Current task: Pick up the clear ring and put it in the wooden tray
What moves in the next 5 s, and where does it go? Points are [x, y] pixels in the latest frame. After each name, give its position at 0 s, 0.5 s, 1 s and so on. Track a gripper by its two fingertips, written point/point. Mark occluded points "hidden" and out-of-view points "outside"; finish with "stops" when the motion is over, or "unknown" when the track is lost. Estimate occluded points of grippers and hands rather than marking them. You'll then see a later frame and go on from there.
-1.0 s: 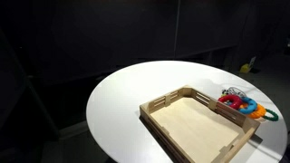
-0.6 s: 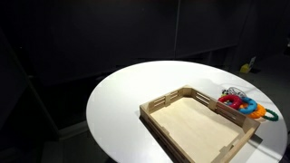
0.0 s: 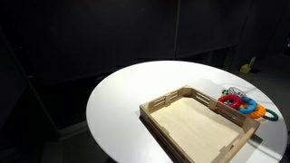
clear ring with beads: [237, 93] [237, 93] [237, 93] [237, 93] [237, 93] [237, 93] [237, 93] [237, 93] [237, 93] [235, 92] [229, 86]
gripper: outside/[288, 56] outside/[285, 56] [279, 49]/[268, 53] [263, 59]/[251, 63] [250, 70]/[236, 74] [247, 72]/[233, 75] [238, 80]/[224, 82] [241, 90]/[226, 91] [240, 92]/[225, 94] [235, 95]/[227, 96] [230, 93]/[226, 93]

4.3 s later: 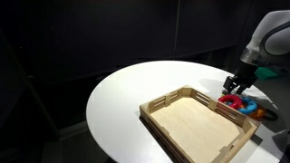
clear ring with beads: [237, 94] [231, 88] [224, 83] [217, 82] [210, 92] [203, 101] [201, 110] [202, 119] stops
gripper: [237, 95]/[226, 96] [232, 95]/[228, 95] [223, 85]/[219, 85] [211, 81]/[206, 81] [201, 89]/[197, 89] [196, 102]/[192, 103] [198, 115]/[194, 116] [204, 120]/[196, 123] [206, 107]/[193, 112] [208, 91]/[197, 97] [214, 76]/[203, 82]

